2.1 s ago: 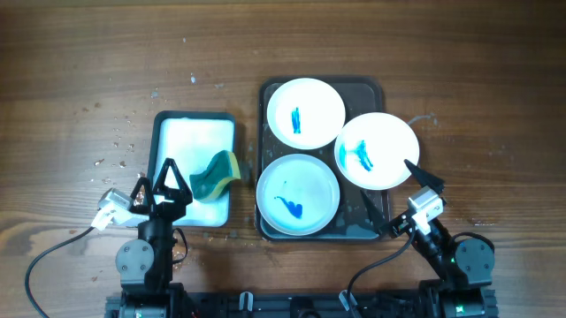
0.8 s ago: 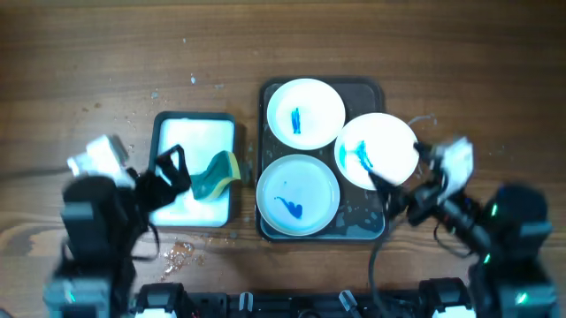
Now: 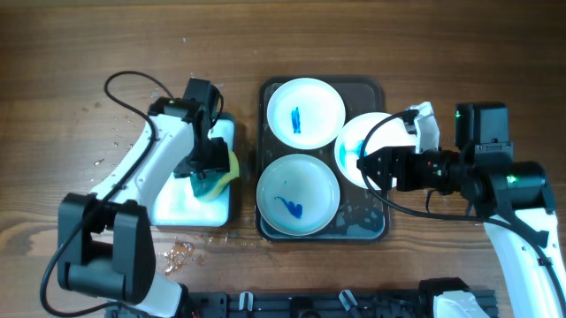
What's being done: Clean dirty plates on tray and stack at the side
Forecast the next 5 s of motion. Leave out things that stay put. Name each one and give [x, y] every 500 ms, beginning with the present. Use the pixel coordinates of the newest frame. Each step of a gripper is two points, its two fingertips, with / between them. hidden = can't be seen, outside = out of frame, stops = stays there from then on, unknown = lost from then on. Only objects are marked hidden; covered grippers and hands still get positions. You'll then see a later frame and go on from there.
green and yellow sponge: [215, 176] [198, 196] [200, 193] [204, 174] [232, 167] [260, 161] [293, 188] [293, 191] [298, 198] [288, 188] [290, 175]
pale blue plate: [297, 194] [297, 194] [297, 194] [297, 194] [300, 195] [302, 196] [301, 198] [308, 192] [304, 192] [304, 184] [309, 177]
pinkish white plate: [377, 151] [377, 151] [377, 151] [377, 151] [377, 151] [377, 151] [377, 151] [386, 147] stops
cream white plate: [306, 113] [306, 113] [306, 113] [306, 113] [306, 113] [306, 113] [306, 113] [316, 108] [316, 107] [316, 104] [318, 101]
basin of soapy water: [190, 169] [181, 181] [181, 180] [184, 170] stops
robot's left gripper: [193, 172]/[221, 169] [189, 176]/[209, 174] [194, 196]/[211, 192] [203, 166]/[203, 166] [196, 162]/[196, 162] [246, 159]/[246, 159] [302, 193]/[302, 193] [289, 190]/[289, 190] [319, 198]/[319, 198] [275, 188]/[275, 188] [315, 167]/[319, 167]
robot's right gripper: [359, 163]/[384, 161] [360, 165]/[383, 163] [361, 165]/[385, 163] [360, 165]/[391, 163] [338, 202]/[353, 200] [342, 193]/[342, 193] [342, 194]/[342, 194] [344, 191]/[344, 191] [346, 190]/[346, 190] [337, 192]/[338, 192] [346, 189]/[347, 189]

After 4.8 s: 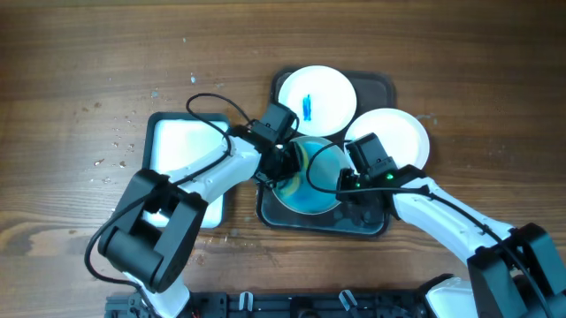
green and yellow sponge: [291, 173] [288, 177] [285, 180] [285, 187] [287, 195] [229, 180] [192, 172] [193, 175] hidden hidden hidden
pale blue plate: [310, 175] [307, 180] [304, 186] [303, 188] [303, 189] [303, 189] [300, 184] [239, 157] [195, 147] [198, 137] [201, 133]
robot's left gripper: [291, 173]/[293, 172] [319, 169]/[319, 169] [272, 181]/[272, 181] [321, 192]/[321, 192] [322, 206]/[322, 206] [240, 162]/[241, 162] [182, 179]/[193, 172] [122, 169]/[151, 138] [110, 182]/[143, 146] stops
robot's right gripper: [344, 189]/[345, 189] [346, 188]/[346, 189] [340, 192]/[340, 192] [345, 191]/[345, 191] [344, 191]/[344, 191] [342, 192]/[343, 192] [339, 189]/[340, 189] [291, 128]/[291, 128] [220, 128]/[220, 128] [216, 119]/[216, 119] [214, 115]/[214, 115]

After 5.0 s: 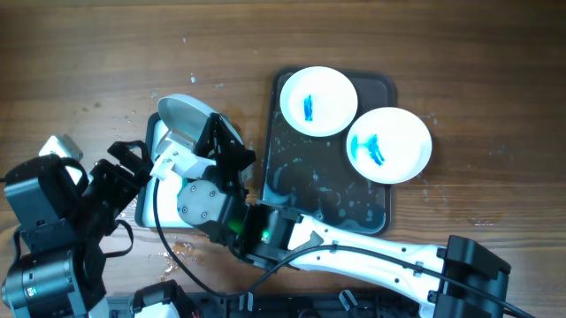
green and yellow sponge: hidden hidden hidden [193, 175] [193, 175] [193, 175] [193, 175] [193, 175] [193, 176] [193, 179] [201, 163]
pale blue plate: [201, 133] [210, 152] [378, 133] [474, 141] [467, 151] stops
pinkish white plate: [389, 145] [389, 145] [389, 145] [387, 145] [385, 146] [383, 146] [356, 165] [331, 173] [317, 178] stops
robot's left gripper: [110, 182]/[143, 145] [110, 182]/[143, 146] [119, 175]/[153, 141] [129, 173]/[162, 141] [130, 173]/[164, 142] [136, 177]/[174, 152] [140, 176]/[177, 152] [168, 184]/[198, 170] [187, 178]/[196, 174] [196, 188]/[197, 188] [199, 156]/[200, 156]
robot's right gripper: [214, 115]/[214, 115] [231, 135]/[231, 134] [407, 96]/[407, 96] [515, 164]/[515, 164] [428, 122]/[456, 133] [414, 156]/[425, 159] [396, 168]/[397, 168] [352, 181]/[361, 181] [365, 176]/[378, 178] [362, 174]/[377, 174] [351, 173]/[364, 173]

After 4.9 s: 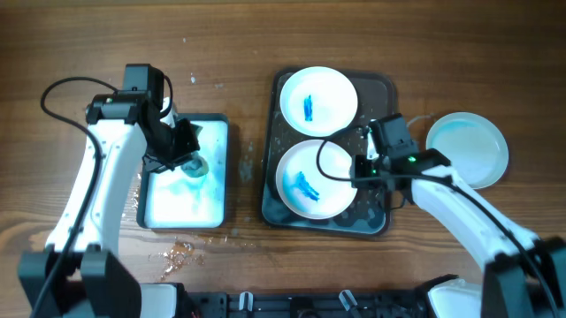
green and yellow sponge: [192, 162] [239, 171] [286, 180] [333, 189] [287, 186] [331, 189] [274, 176] [216, 185] [196, 187] stops
pinkish white plate: [317, 178] [316, 178] [315, 177] [315, 177] [315, 176] [314, 178] [311, 178] [317, 175] [263, 154] [197, 130] [197, 133]
robot's left gripper: [191, 158]/[191, 158] [289, 151]/[289, 150] [291, 189]/[291, 189] [341, 190]/[341, 190] [285, 186]/[286, 186] [336, 193]/[337, 193] [273, 172]/[273, 172] [190, 182]/[202, 177] [119, 159]/[154, 125] [102, 170]/[133, 132] [102, 170]/[133, 132]
robot's right gripper: [351, 172]/[368, 172] [355, 177]/[356, 177] [355, 177]/[356, 178] [353, 180]/[353, 180] [352, 180]/[353, 180] [353, 181]/[353, 181] [350, 182]/[351, 182] [356, 181]/[357, 181] [284, 118]/[284, 117] [226, 111]/[226, 111] [218, 115]/[219, 115]

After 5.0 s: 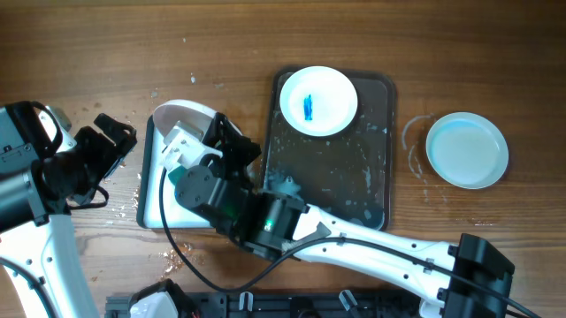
green and yellow sponge: [195, 185] hidden hidden [195, 185] [195, 185] [195, 185] [195, 185] [197, 187] [198, 190] [197, 187] [217, 161]
pinkish white plate: [197, 133] [195, 135] [195, 136] [282, 103] [368, 96] [413, 120] [458, 144] [468, 149] stops
cream white plate: [318, 101] [318, 101] [318, 101] [318, 101] [318, 106] [318, 115] [318, 124] [317, 145] [317, 164] [315, 164] [311, 164]
robot's left gripper: [102, 170]/[133, 132] [102, 170]/[133, 132] [102, 170]/[133, 132] [102, 170]/[133, 132] [102, 170]/[134, 132] [102, 170]/[134, 132] [109, 175]/[139, 136] [148, 175]/[179, 155] [187, 187]/[187, 187] [195, 193]/[196, 192] [228, 131]/[228, 131]
robot's right gripper: [218, 115]/[219, 115] [211, 116]/[211, 116] [208, 117]/[209, 117] [247, 137]/[247, 137] [520, 143]/[520, 143] [387, 90]/[409, 90] [350, 111]/[351, 111] [356, 158]/[357, 158] [353, 165]/[361, 167] [349, 176]/[360, 177] [344, 165]/[345, 166]

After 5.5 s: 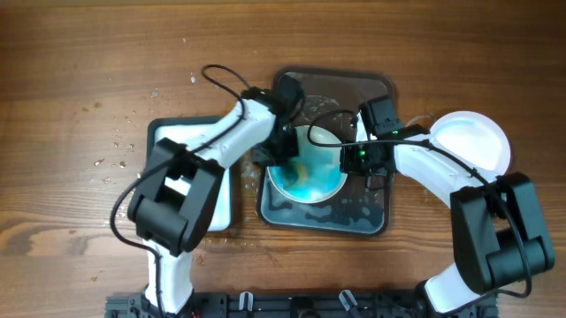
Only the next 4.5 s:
green and yellow sponge: [292, 170] [311, 176] [286, 174] [215, 177] [196, 181] [195, 182] hidden hidden [195, 182] [195, 182]
cream white plate: [308, 164] [303, 168] [303, 168] [303, 168] [265, 151] [207, 142] [194, 136] [205, 138] [299, 122] [468, 139]
robot's left gripper: [282, 163]/[282, 163] [333, 170]/[333, 170] [273, 168]/[273, 168] [191, 151]/[191, 151] [148, 164]/[182, 132] [108, 164]/[137, 125] stops
robot's right gripper: [344, 166]/[344, 166] [341, 170]/[342, 170] [340, 171]/[341, 171] [340, 170]/[340, 170] [328, 136]/[328, 136] [227, 125]/[227, 125] [210, 122]/[210, 122] [211, 122]/[211, 122] [271, 121]/[271, 121] [503, 150]/[505, 153]

